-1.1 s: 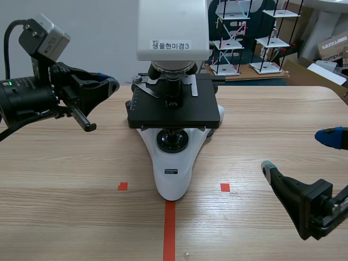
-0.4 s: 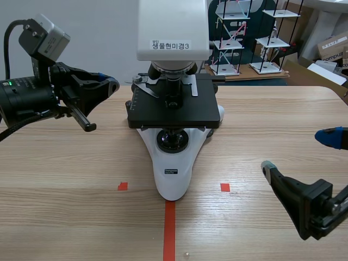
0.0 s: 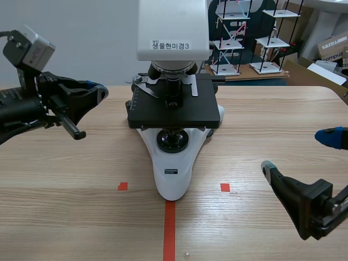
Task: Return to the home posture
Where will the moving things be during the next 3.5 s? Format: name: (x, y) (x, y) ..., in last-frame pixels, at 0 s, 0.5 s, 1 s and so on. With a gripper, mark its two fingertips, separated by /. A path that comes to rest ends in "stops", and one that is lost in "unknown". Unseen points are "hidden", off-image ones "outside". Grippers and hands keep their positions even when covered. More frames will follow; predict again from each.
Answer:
robot's left gripper: (103, 90)/(103, 90) (60, 103)/(73, 111) (29, 139)/(66, 164) (33, 138)/(80, 171) stops

